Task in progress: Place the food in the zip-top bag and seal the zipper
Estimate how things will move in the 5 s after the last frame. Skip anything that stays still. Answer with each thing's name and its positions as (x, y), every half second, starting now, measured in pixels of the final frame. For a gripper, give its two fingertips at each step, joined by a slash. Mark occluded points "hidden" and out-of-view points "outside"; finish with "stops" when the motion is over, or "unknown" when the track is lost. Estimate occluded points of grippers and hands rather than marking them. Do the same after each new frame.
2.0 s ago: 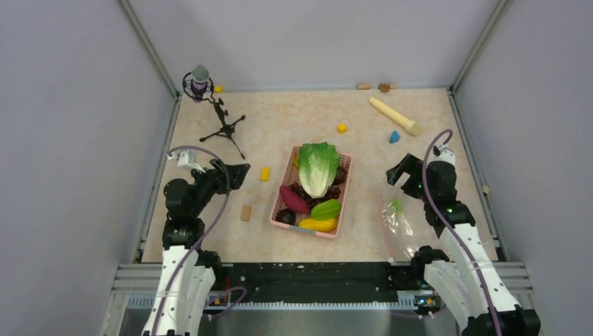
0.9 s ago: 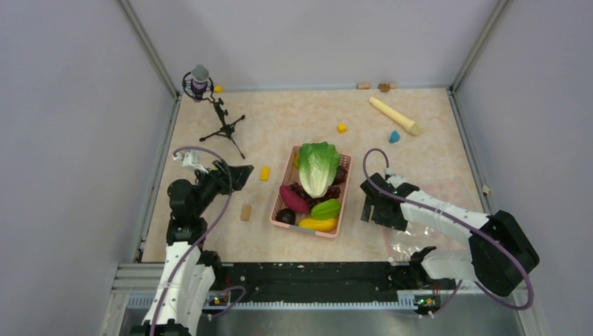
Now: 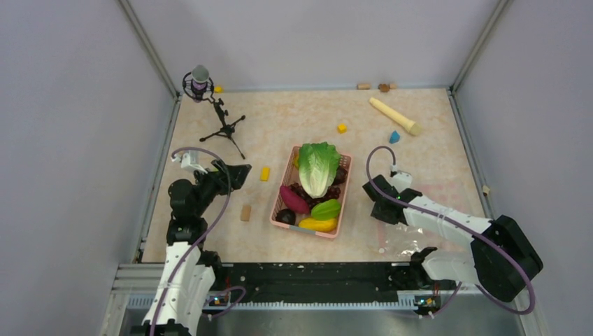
clear zip-top bag: (421, 217) (419, 212) (379, 197) (367, 196) (363, 194) (361, 192) (364, 185) (365, 190) stops
robot's left gripper: (233, 169)/(249, 164) (233, 170)/(249, 164) (254, 171)/(266, 172) (309, 189)/(320, 198) (335, 189)/(346, 198) (345, 193)/(345, 193) (334, 188)/(334, 188) (340, 191)/(340, 191) stops
robot's right gripper: (380, 213)/(386, 215) (380, 212)/(380, 212) (362, 198)/(362, 198) (354, 196)/(354, 196) (349, 193)/(349, 193) (356, 192)/(356, 192) (393, 185)/(393, 185) (355, 183)/(375, 181) (331, 201)/(355, 190) (338, 204)/(363, 197) (356, 191)/(382, 188)

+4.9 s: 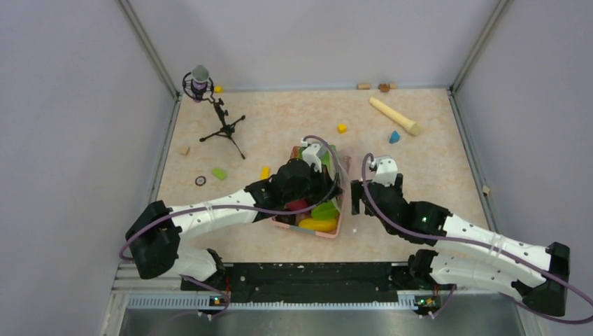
clear zip-top bag: (362, 190) (362, 190) (360, 190) (382, 196) (391, 197) (386, 190) stops
robot's left gripper: (342, 190)/(342, 190) (346, 195)/(346, 195) (340, 190)/(340, 190) (350, 150)/(350, 150) (338, 169)/(354, 177) (337, 180)/(355, 192) (307, 153)/(330, 160) (296, 140)/(318, 138) (300, 146)/(322, 144) (310, 156)/(326, 153) (318, 150)/(318, 150)
robot's right gripper: (354, 195)/(380, 191) (354, 188)/(379, 185) (373, 177)/(373, 177) (400, 167)/(400, 167) (402, 173)/(402, 173) (390, 174)/(390, 174) stops

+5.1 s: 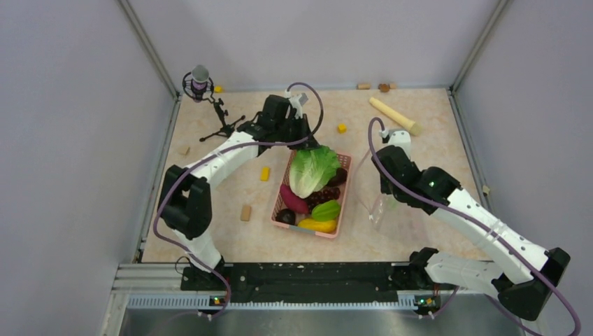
clear zip-top bag: (384, 187) (379, 189) (372, 192) (365, 197) (361, 200) (357, 204) (357, 206) (359, 205) (360, 203) stops
green lettuce head: (313, 170) (323, 164) (337, 167) (347, 170) (351, 175) (348, 188) (348, 196) (354, 201) (358, 203) (361, 202) (364, 202)
robot's left gripper: (319, 146)/(319, 146) (326, 140)/(326, 140) (334, 141)/(334, 142) (343, 145)/(343, 145) (350, 148)/(350, 148) (351, 164)/(351, 164) (356, 172)/(356, 172) (357, 176)/(357, 176) stops
robot's right gripper: (389, 178)/(389, 178) (380, 179)/(380, 179) (366, 181)/(366, 181) (355, 179)/(355, 179) (355, 179)/(355, 179) (353, 181)/(353, 181) (353, 183)/(353, 183) (361, 180)/(361, 180) (362, 177)/(362, 177) stops

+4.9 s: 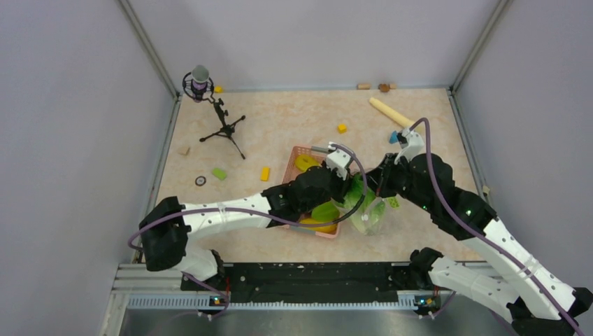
clear zip-top bag: (363, 201) (368, 200) (372, 198) (373, 191) (372, 187) stops
green lettuce head: (363, 202) (368, 201) (371, 199) (369, 189) stops
robot's left gripper: (353, 178)/(353, 178) (354, 177)/(358, 180) (337, 181)/(359, 198) (309, 184)/(331, 196) (306, 189)/(328, 196) (312, 182)/(335, 186) (313, 180)/(336, 183) (319, 182)/(341, 185) (326, 180)/(343, 183) (345, 192)/(348, 193) (346, 187)/(346, 187)
robot's right gripper: (362, 175)/(362, 175) (368, 171)/(368, 171) (376, 165)/(376, 165) (379, 161)/(379, 161) (378, 158)/(378, 158) (376, 159)/(376, 159) (376, 159)/(376, 159) (375, 159)/(375, 159) (374, 160)/(374, 160) (375, 160)/(375, 160) (384, 167)/(384, 167)

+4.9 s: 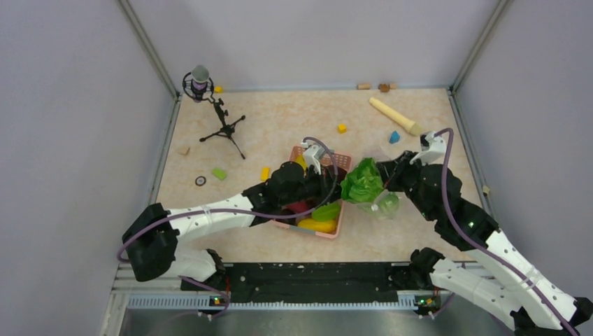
green lettuce head: (369, 187) (366, 181) (377, 176) (376, 189) stops
robot's left gripper: (348, 191)/(348, 191) (348, 170)/(348, 170) (352, 156)/(352, 156) (347, 156)/(347, 156) (324, 159)/(345, 173) (285, 176)/(309, 173) (289, 190)/(309, 180) (286, 202)/(308, 192) (288, 201)/(308, 190) (292, 196)/(304, 190) (282, 185)/(294, 180)
robot's right gripper: (378, 162)/(378, 162) (394, 178)/(394, 178) (407, 163)/(408, 163) (413, 162)/(413, 162) (405, 161)/(405, 161) (396, 164)/(396, 164) (396, 165)/(396, 165) (396, 164)/(396, 164) (399, 163)/(399, 163) (402, 163)/(402, 163) (397, 165)/(397, 165)

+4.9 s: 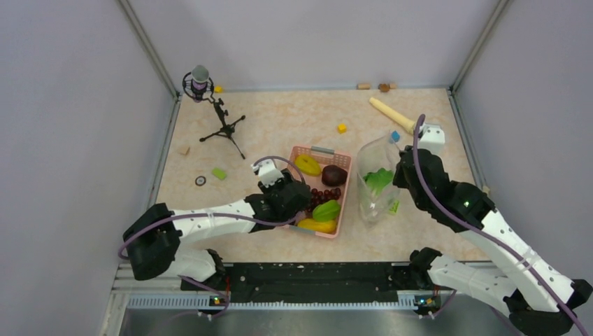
purple sweet potato: hidden (313, 172) (344, 159) (375, 154) (382, 161) hidden hidden (374, 177) stops
robot's left gripper: (283, 187)/(295, 181) (305, 170)/(318, 171) (344, 143)/(354, 153) (380, 141)/(390, 152) (385, 142)/(398, 157) (378, 147)/(396, 166) (349, 141)/(371, 157) (296, 142)/(321, 146) (289, 166)/(314, 170) (293, 181)/(316, 186) (298, 186)/(313, 189)

